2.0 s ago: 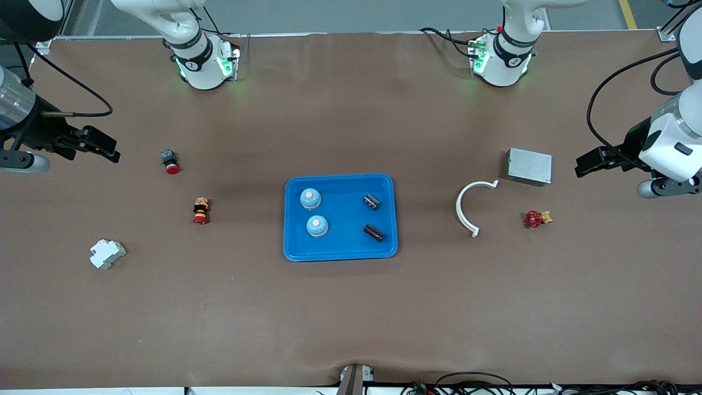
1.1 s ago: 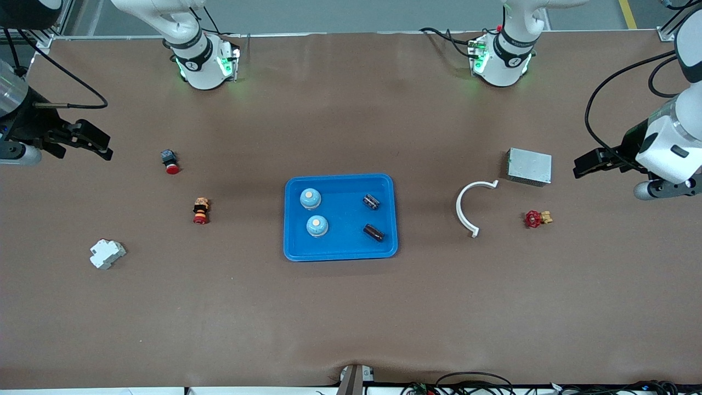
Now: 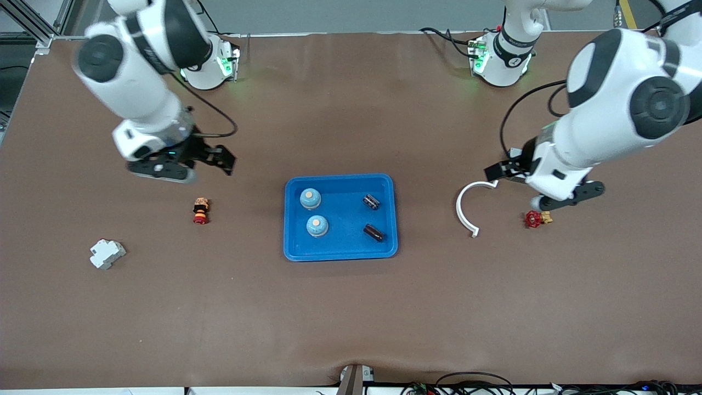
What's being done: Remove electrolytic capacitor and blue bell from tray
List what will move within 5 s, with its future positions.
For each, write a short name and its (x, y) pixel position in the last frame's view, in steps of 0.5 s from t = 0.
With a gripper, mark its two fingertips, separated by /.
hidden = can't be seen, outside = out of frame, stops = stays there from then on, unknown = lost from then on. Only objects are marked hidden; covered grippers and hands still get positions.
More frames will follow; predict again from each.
blue bell: (310, 199) (310, 199) (310, 199) (310, 199) (310, 199) (310, 198) (301, 201) (249, 220) (196, 238) (158, 250) (151, 255)
robot's left gripper: (488, 177)/(524, 166) (418, 175)/(450, 158) (376, 183)/(404, 166) (364, 205)/(385, 185) (362, 213)/(380, 191) (359, 213)/(376, 192) (358, 211)/(375, 190) (359, 211)/(376, 190) (362, 208)/(373, 195) (365, 206)/(371, 199) (363, 209)/(369, 202)
robot's right gripper: (196, 166)/(230, 171) (271, 179)/(300, 186) (288, 190)/(315, 198) (295, 192)/(321, 199) (295, 193)/(322, 201) (301, 195)/(319, 200) (301, 192)/(320, 197) (252, 211)/(274, 212) (178, 243)/(199, 237) (143, 254)/(162, 246) (137, 260)/(157, 252)

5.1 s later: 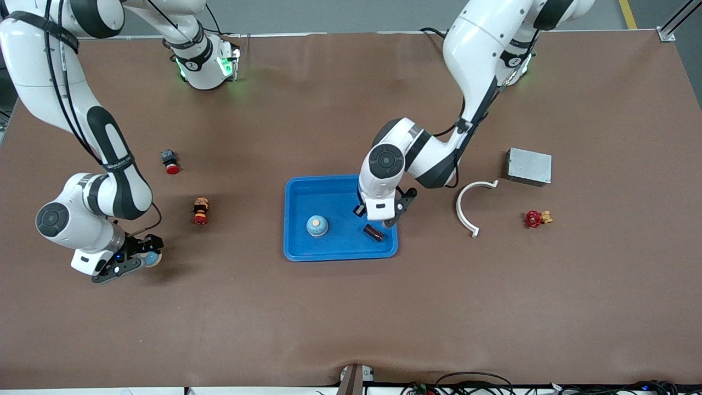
blue bell: (317, 226) (317, 226) (317, 226) (317, 226) (317, 226) (317, 226) (317, 226) (317, 226) (294, 226) (224, 227) (160, 227)
robot's left gripper: (365, 207)/(371, 199) (391, 192)/(399, 184) (433, 180)/(443, 174) (482, 184)/(493, 180) (521, 194)/(532, 191) (515, 211)/(526, 209) (509, 217)/(519, 216) (504, 222)/(514, 221) (507, 223)/(517, 222) (507, 222)/(518, 221) (504, 221)/(523, 220)
robot's right gripper: (133, 261)/(158, 251) (130, 254)/(159, 244) (177, 227)/(208, 225) (250, 212)/(279, 218) (292, 211)/(319, 221) (299, 228)/(325, 238) (304, 226)/(331, 237) (310, 228)/(327, 235) (302, 223)/(320, 230) (238, 228)/(259, 230) (147, 237)/(168, 231)

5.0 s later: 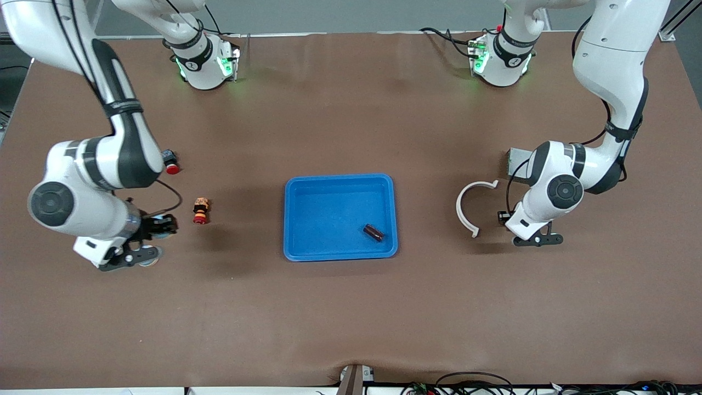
blue bell: (160, 227) (151, 226) (142, 226) (134, 225) (140, 223) (144, 221) stops
robot's left gripper: (505, 221)/(522, 220) (504, 213)/(536, 209) (481, 213)/(512, 202) (422, 218)/(447, 198) (399, 230)/(418, 206) (383, 235)/(399, 210) (371, 235)/(386, 210) (368, 233)/(383, 209) (365, 233)/(380, 210) (368, 236)/(382, 213) (369, 234)/(380, 217)
robot's right gripper: (151, 236)/(172, 230) (101, 238)/(121, 229) (109, 238)/(128, 229) (124, 233)/(141, 225) (131, 230)/(148, 222) (135, 229)/(152, 220) (137, 228)/(161, 215) (134, 234)/(160, 221) (122, 241)/(151, 233) (107, 244)/(137, 241) (80, 249)/(112, 247)

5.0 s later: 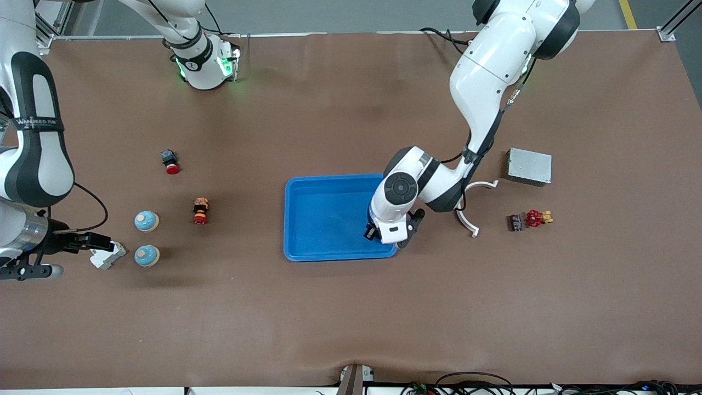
dark brown electrolytic capacitor: (374, 233) (375, 233) (379, 231) (395, 225) (438, 220) (493, 218) (549, 215) (580, 220) (581, 226) (572, 228) (570, 228)
robot's left gripper: (370, 233)/(379, 218) (371, 232)/(376, 223) (372, 235)/(377, 226) (393, 221)/(401, 213) (437, 211)/(447, 204) (483, 202)/(493, 197) (542, 209)/(553, 206) (575, 219)/(586, 217) (573, 225)/(584, 224) (565, 227)/(576, 227) (564, 227)/(574, 226)
robot's right gripper: (79, 249)/(112, 248) (77, 250)/(109, 248) (72, 239)/(105, 237) (67, 232)/(100, 230) (59, 229)/(91, 228) (60, 229)/(93, 228) (59, 229)/(92, 228) (61, 229)/(94, 228) (61, 229)/(94, 228) (59, 228)/(93, 227) (33, 227)/(69, 228)

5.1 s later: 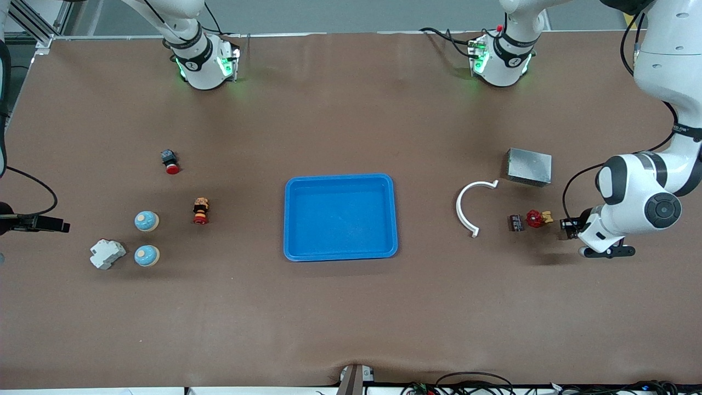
robot's left gripper: (563, 226)/(574, 226) (560, 226)/(571, 225) (556, 226)/(576, 225) (558, 226)/(587, 224) (575, 217)/(606, 213) (584, 199)/(617, 196) (579, 175)/(612, 171) (576, 153)/(614, 151) (591, 160)/(632, 157) (585, 163)/(626, 161) (578, 162)/(620, 161)
robot's right gripper: (32, 227)/(67, 228) (11, 224)/(50, 225) outside/(24, 212) outside/(40, 189) (12, 183)/(59, 182) (22, 164)/(68, 164) (10, 150)/(54, 152) (5, 155)/(49, 157) (14, 163)/(59, 162) (13, 164)/(58, 163) (6, 163)/(51, 163)

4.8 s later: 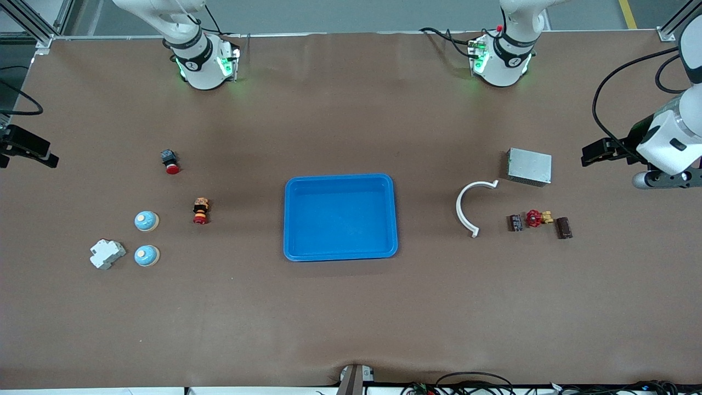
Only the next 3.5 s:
robot's left gripper: (584, 163)/(625, 161) (570, 162)/(611, 161) (564, 162)/(606, 161) (561, 161)/(603, 161) (561, 161)/(604, 161) (564, 162)/(607, 162) (568, 162)/(612, 162) (574, 163)/(619, 162)
robot's right gripper: (11, 164)/(56, 163) (2, 162)/(48, 163) (5, 160)/(50, 161) outside/(44, 155) (0, 149)/(46, 150) stops

